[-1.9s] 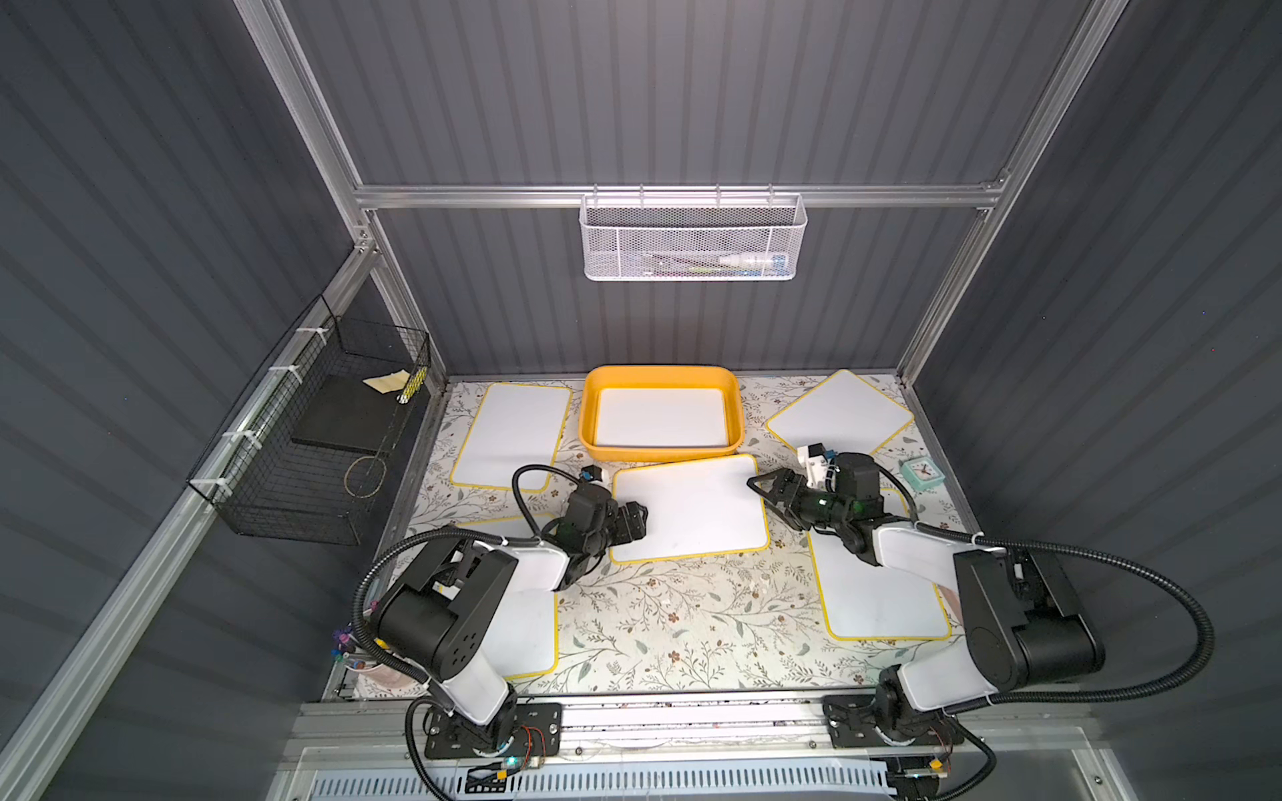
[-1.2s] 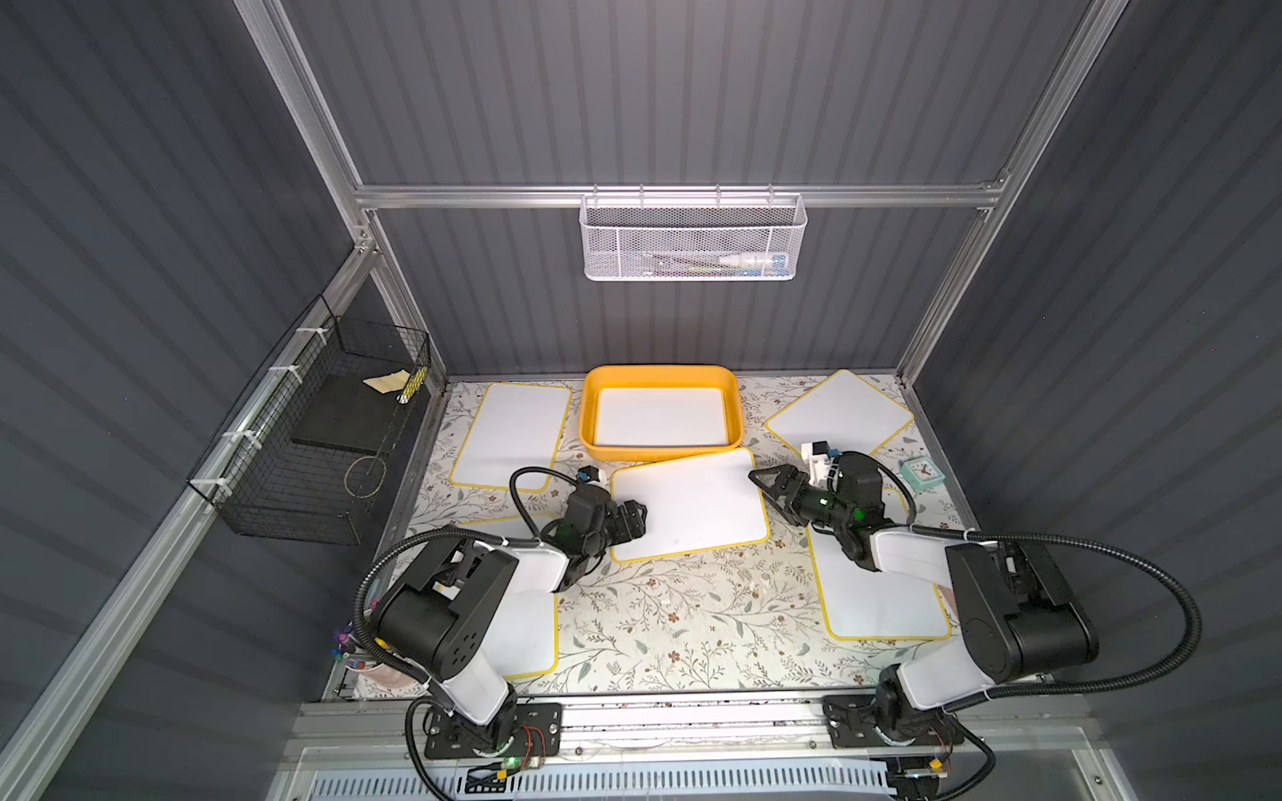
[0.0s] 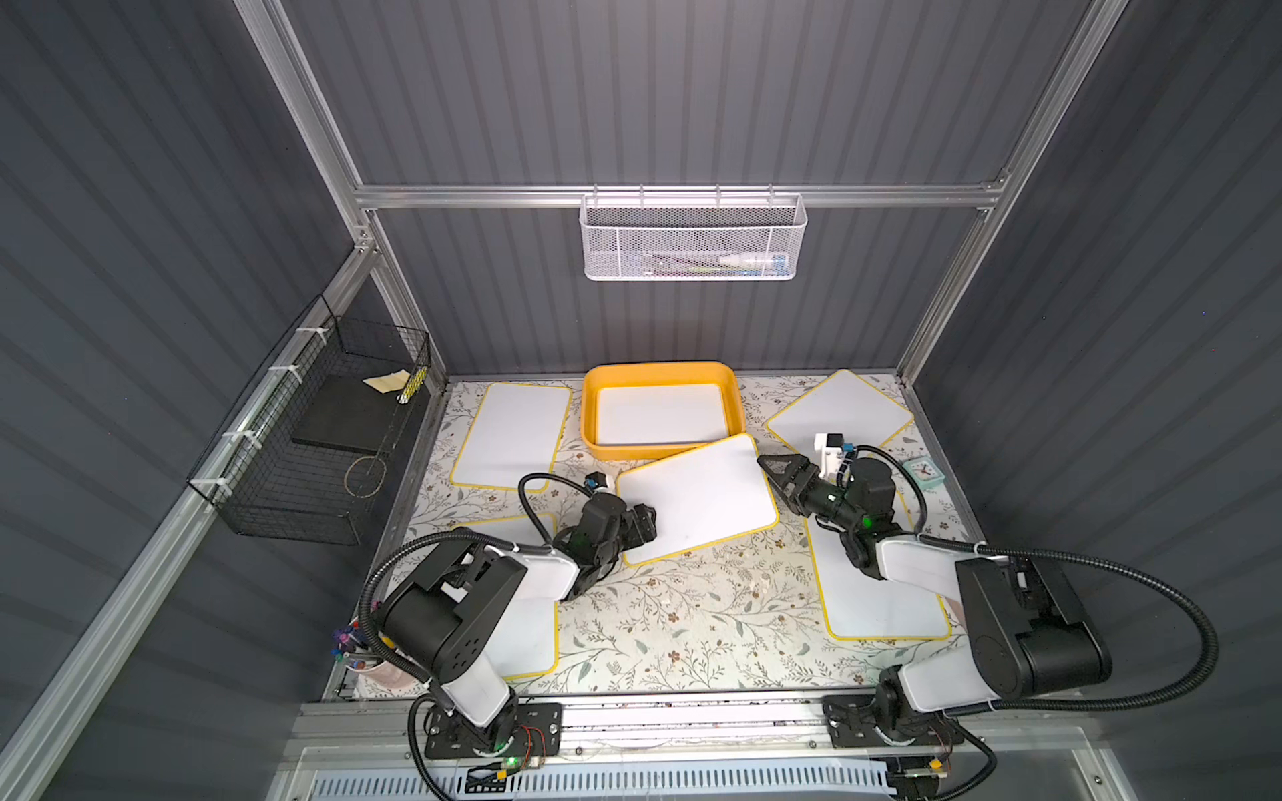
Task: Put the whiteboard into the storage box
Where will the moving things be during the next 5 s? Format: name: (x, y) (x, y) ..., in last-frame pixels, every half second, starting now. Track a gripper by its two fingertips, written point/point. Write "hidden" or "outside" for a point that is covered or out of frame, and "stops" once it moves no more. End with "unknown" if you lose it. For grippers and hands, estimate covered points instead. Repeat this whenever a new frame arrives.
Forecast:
yellow-edged whiteboard: (697, 497) (705, 492) (712, 487) (717, 472) (719, 461) (706, 462) (695, 464) (692, 468) (688, 478) (692, 489) (698, 507)
robot's left gripper: (623, 529)/(657, 518) (637, 534)/(670, 523) (646, 536)/(679, 526) (652, 537)/(683, 525) (691, 564)/(721, 558) (690, 567)/(721, 561) (690, 568)/(720, 562) (690, 567)/(720, 562) (651, 574)/(688, 570) (625, 560)/(668, 559) (601, 540)/(647, 534)
robot's right gripper: (757, 460)/(766, 478) (762, 444)/(769, 458) (769, 435)/(776, 451) (756, 456)/(762, 475) (738, 495)/(750, 517) (731, 486)/(743, 505) (728, 467)/(735, 484) (731, 461)/(735, 471) (733, 460)/(735, 466) (739, 467)/(740, 469) (750, 470)/(751, 471)

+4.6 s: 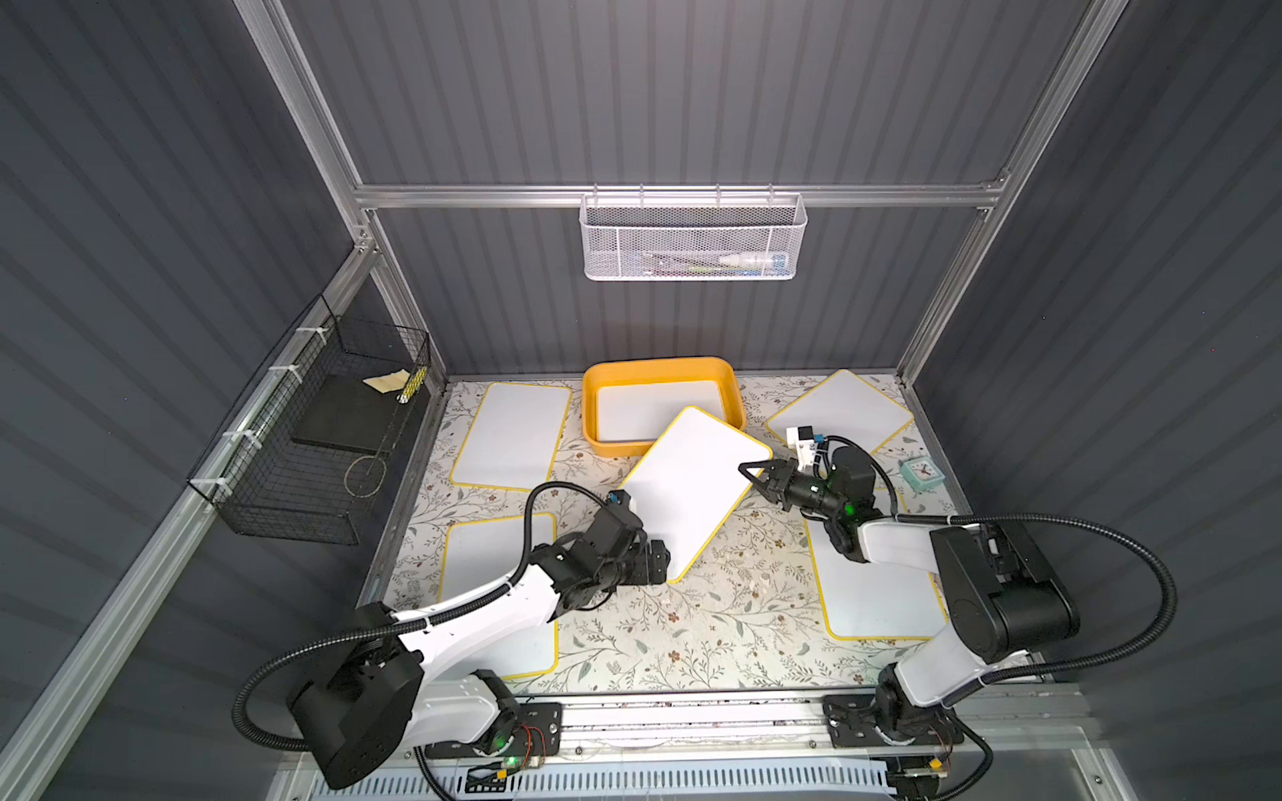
yellow-edged whiteboard: (693, 491) (699, 512) (706, 532) (703, 544) (699, 550) (697, 547) (701, 544) (703, 539) (688, 514) (665, 485) (639, 456)
robot's left gripper: (623, 556)/(666, 555) (602, 532)/(649, 527) (614, 512)/(655, 506) (634, 511)/(660, 501) (651, 514)/(664, 507) (656, 518)/(660, 515) (659, 514)/(660, 513) (663, 507)/(663, 506) (650, 484)/(651, 484) (630, 452)/(630, 451) (593, 437)/(594, 435)
robot's right gripper: (740, 467)/(741, 469) (754, 473)/(755, 474) (761, 493)/(762, 494) (757, 498)/(757, 498) (754, 502)/(755, 503) (752, 496)/(753, 497) (753, 495)/(754, 498) (755, 491)/(758, 498) (762, 491)/(765, 499) (763, 491)/(768, 499) (762, 505)/(772, 512)

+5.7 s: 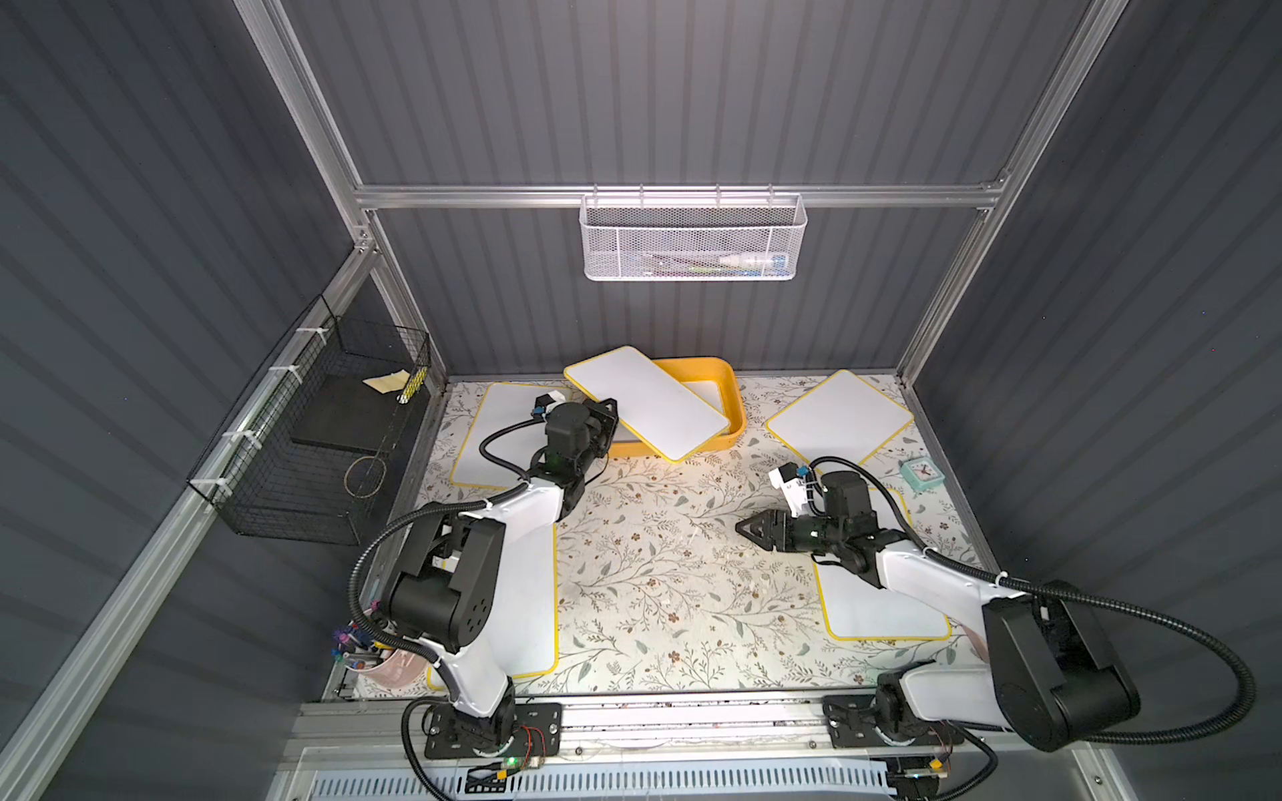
robot's left gripper: (611, 401)/(611, 399) (614, 406)/(614, 404) (630, 406)/(631, 404) (640, 407)/(640, 405) (641, 410)/(641, 408) (645, 410)/(645, 408) (648, 421)/(652, 396) (651, 413)/(669, 386) (661, 410)/(696, 396) (662, 485)/(697, 484) (669, 511)/(702, 513)
robot's right gripper: (737, 527)/(751, 528) (727, 534)/(742, 534) (727, 531)/(742, 532) (727, 531)/(742, 531) (727, 531)/(742, 532) (727, 531)/(742, 531) (727, 531)/(743, 531) (728, 529)/(743, 530) (728, 529)/(743, 529) (745, 522)/(764, 524) (811, 516)/(839, 536)

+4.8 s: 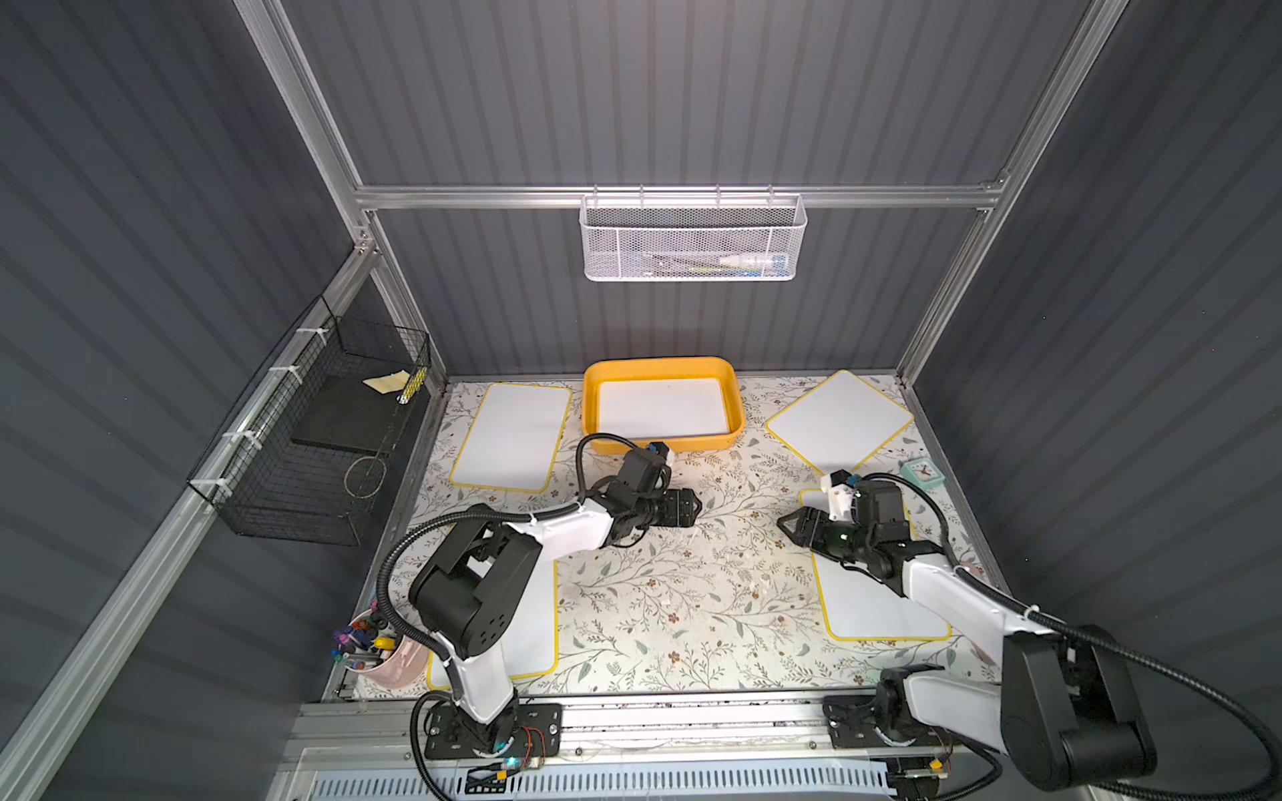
yellow-edged whiteboard: (873, 563) (873, 563) (873, 563) (873, 563) (873, 563) (873, 563) (873, 563) (872, 563) (867, 565) (849, 570) (831, 575)
robot's left gripper: (667, 504)/(701, 505) (673, 519)/(704, 522) (666, 532)/(697, 536) (659, 531)/(690, 536) stops
robot's right gripper: (780, 522)/(801, 532) (857, 508)/(885, 538) (894, 490)/(923, 524) (885, 498)/(912, 531) (864, 493)/(889, 524) (892, 489)/(922, 519) (863, 492)/(894, 519) (885, 491)/(917, 520) (875, 494)/(906, 521) (817, 490)/(848, 513) (771, 489)/(802, 506)

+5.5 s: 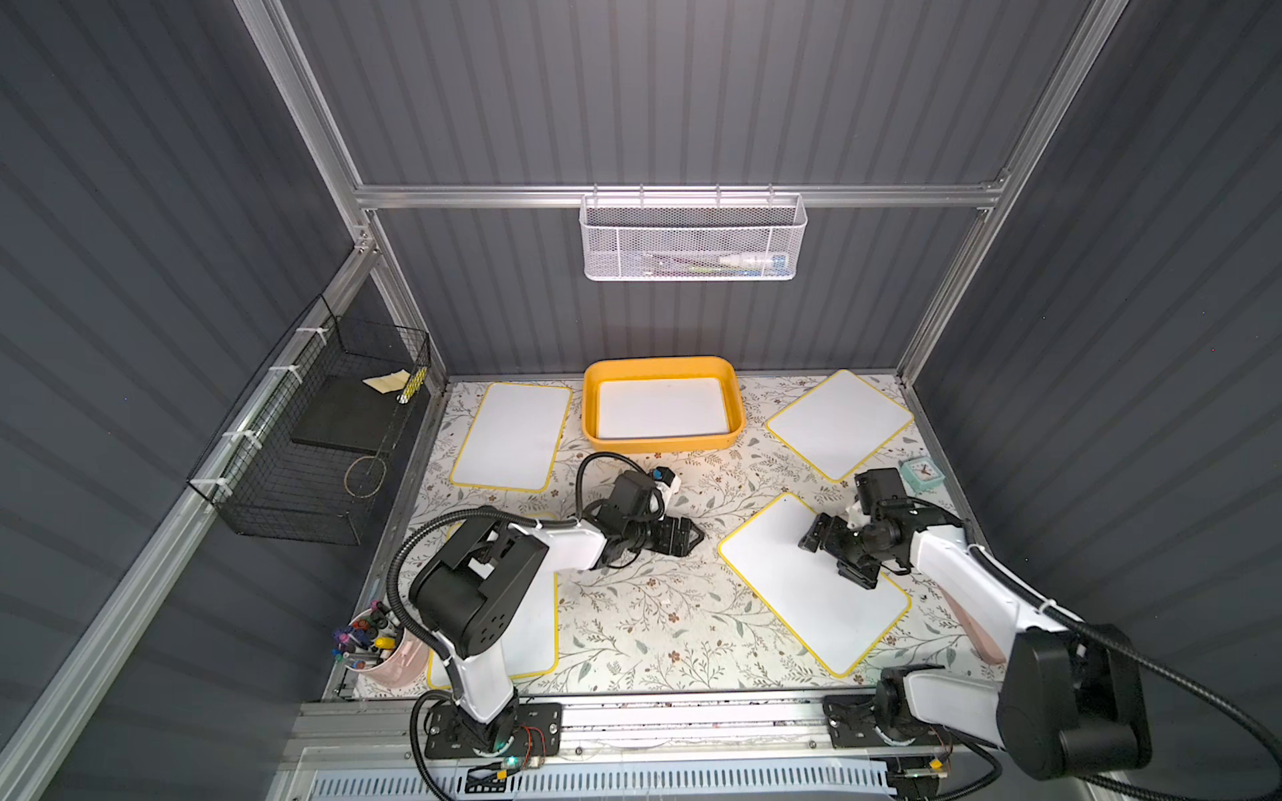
yellow-edged whiteboard: (813, 581) (813, 581) (813, 581) (811, 579) (806, 575) (801, 570) (774, 547) (742, 521) (730, 517) stops
robot's left gripper: (673, 529)/(703, 536) (682, 525)/(711, 532) (684, 523)/(713, 529) (684, 524)/(712, 530) (680, 525)/(710, 531) (678, 527)/(707, 533) (677, 526)/(706, 533) (647, 520)/(682, 528) (622, 503)/(657, 506) (632, 493)/(666, 497) (645, 497)/(676, 500)
robot's right gripper: (802, 544)/(841, 570) (834, 552)/(872, 595) (857, 577)/(888, 629) (855, 572)/(880, 626) (871, 583)/(898, 638) (863, 582)/(889, 635) (823, 542)/(855, 586) (774, 514)/(810, 545) (765, 519)/(802, 541) stops

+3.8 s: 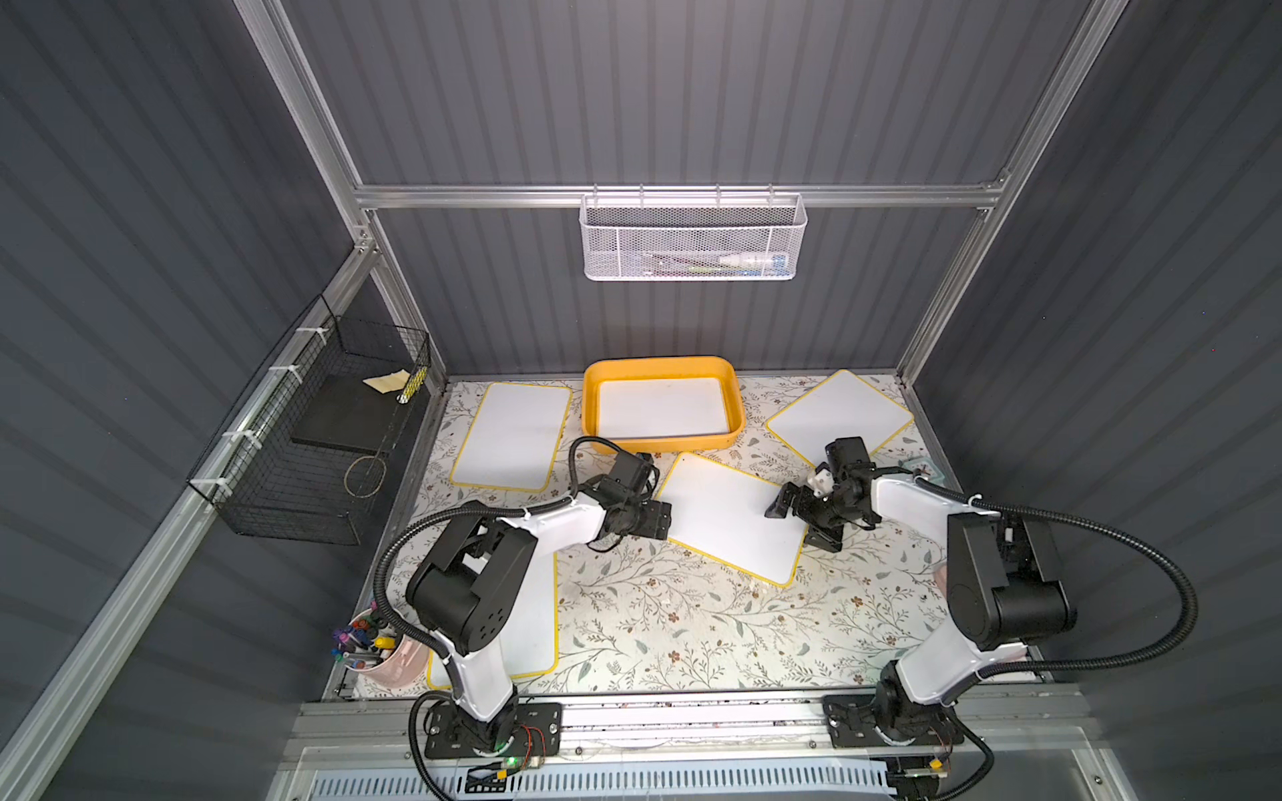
robot's left gripper: (632, 515)/(667, 520) (626, 497)/(661, 500) (643, 490)/(675, 493) (649, 511)/(681, 514) (637, 533)/(672, 537) (629, 516)/(664, 518) (645, 511)/(678, 513) stops
robot's right gripper: (767, 516)/(805, 541) (764, 526)/(802, 546) (763, 527)/(801, 548) (762, 517)/(799, 537) (763, 513)/(801, 532) (774, 507)/(811, 529) (764, 503)/(796, 527) (765, 501)/(795, 527) (761, 495)/(787, 521) (784, 507)/(815, 534) (777, 501)/(805, 527)

